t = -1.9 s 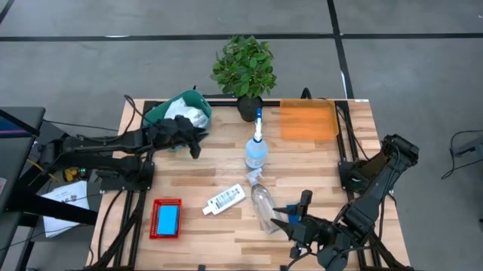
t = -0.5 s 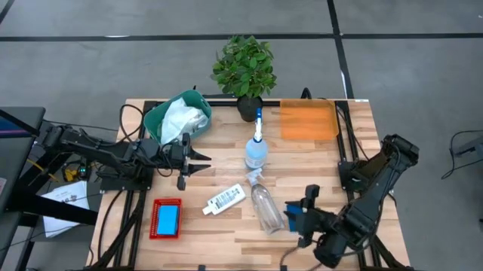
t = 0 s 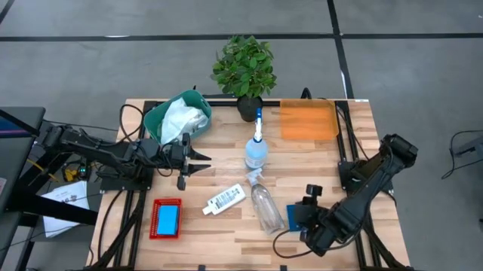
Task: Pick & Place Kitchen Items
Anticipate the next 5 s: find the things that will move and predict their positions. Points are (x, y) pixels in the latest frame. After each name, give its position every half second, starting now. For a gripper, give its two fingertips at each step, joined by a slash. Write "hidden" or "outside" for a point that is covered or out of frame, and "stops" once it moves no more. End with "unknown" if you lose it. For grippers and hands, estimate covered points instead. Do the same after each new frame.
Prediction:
robot's right gripper: (294, 211)/(295, 203) (293, 221)/(293, 213) (295, 234)/(295, 226) (296, 238)/(296, 230) (297, 242)/(297, 234) (295, 237)/(295, 230) (296, 235)/(296, 228) (296, 234)/(296, 227) (294, 231)/(295, 225) (294, 228)/(294, 227) (292, 230)/(292, 230)

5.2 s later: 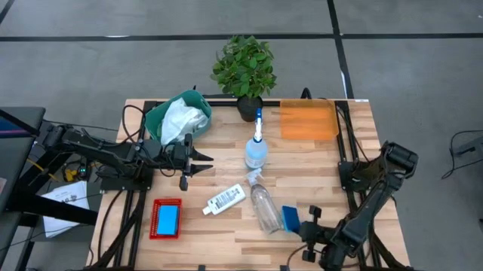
blue sponge: (291, 219) (290, 206) (285, 192) (271, 190) (256, 204) (241, 218) (232, 213) (225, 215) (221, 208) (218, 205) (219, 205)
robot's left gripper: (214, 160)/(213, 166) (214, 161)/(213, 166) (216, 168)/(215, 174) (221, 167)/(220, 173) (211, 189)/(207, 195) (204, 206)/(199, 214) (204, 204)/(197, 219) (210, 195)/(203, 211) (211, 194)/(204, 210) (210, 196)/(204, 209) (210, 197)/(207, 204)
robot's right gripper: (292, 229)/(292, 229) (293, 216)/(293, 216) (292, 206)/(292, 206) (275, 202)/(275, 202) (266, 225)/(266, 225) (253, 230)/(253, 230) (243, 224)/(243, 224) (238, 225)/(238, 225) (234, 217)/(234, 217) (232, 211)/(232, 211) (232, 212)/(232, 212)

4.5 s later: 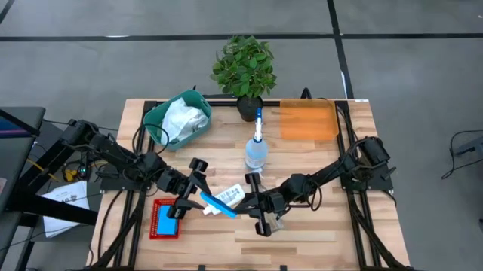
blue sponge: (218, 205) (219, 205) (219, 205) (219, 205) (218, 204) (217, 204) (218, 199) (220, 190) (216, 186) (203, 188) (190, 190)
robot's left gripper: (210, 196)/(204, 209) (210, 197)/(207, 204) (212, 192)/(209, 199) (212, 192)/(209, 200) (212, 195)/(211, 198) (212, 196)/(212, 197) (207, 196)/(207, 197) (215, 186)/(215, 186) (214, 173)/(214, 173) (200, 171)/(200, 171) (191, 181)/(191, 181)
robot's right gripper: (232, 211)/(232, 211) (232, 212)/(232, 212) (232, 214)/(232, 214) (232, 213)/(232, 213) (232, 214)/(232, 214) (231, 214)/(231, 208) (234, 212)/(234, 194) (244, 208)/(243, 191) (248, 211)/(246, 195) stops

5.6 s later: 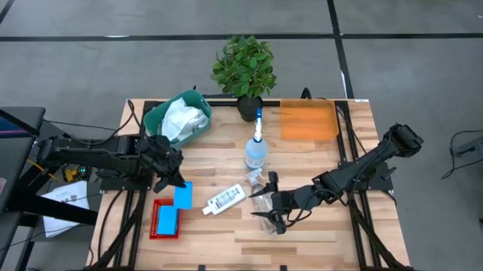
blue sponge: (183, 195) (177, 199) (170, 207) (167, 213) (165, 220) stops
robot's left gripper: (186, 186)/(186, 186) (180, 190)/(180, 191) (174, 197)/(173, 197) (170, 203)/(170, 203) (167, 211)/(167, 211) (167, 212)/(167, 212) stops

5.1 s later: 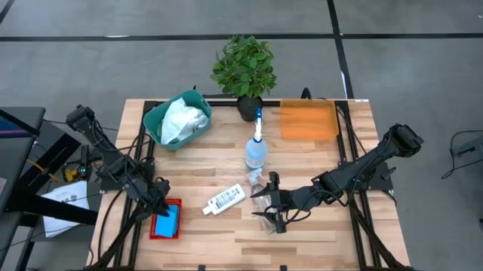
robot's left gripper: (169, 213)/(168, 216) (170, 211)/(167, 217) (171, 206)/(167, 215) (173, 204)/(168, 214) (175, 205)/(170, 215) (180, 203)/(174, 213) (183, 204)/(176, 215) (176, 183)/(171, 197) (174, 182)/(170, 197) (181, 177)/(179, 191) (180, 174)/(178, 189)
robot's right gripper: (252, 213)/(250, 198) (252, 215)/(250, 199) (252, 214)/(250, 199) (252, 214)/(250, 199) (252, 214)/(250, 199) (253, 214)/(251, 199) (253, 214)/(252, 199) (254, 198)/(256, 185) (255, 194)/(258, 182) (258, 188)/(264, 179) (254, 187)/(262, 181)

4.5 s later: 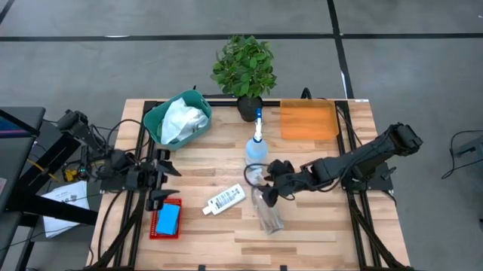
clear spray bottle: (264, 203) (264, 203) (264, 203) (264, 203) (265, 203) (268, 204) (271, 205) (268, 201) (263, 197) (265, 194) (267, 191)
robot's right gripper: (258, 188)/(264, 179) (254, 187)/(262, 181) (248, 182)/(257, 176) (250, 184)/(260, 177) (250, 184)/(261, 178) (251, 184)/(262, 178) (254, 184)/(259, 180) (247, 196)/(252, 191) (247, 184)/(253, 178) (256, 174)/(262, 169) (262, 176)/(268, 171)

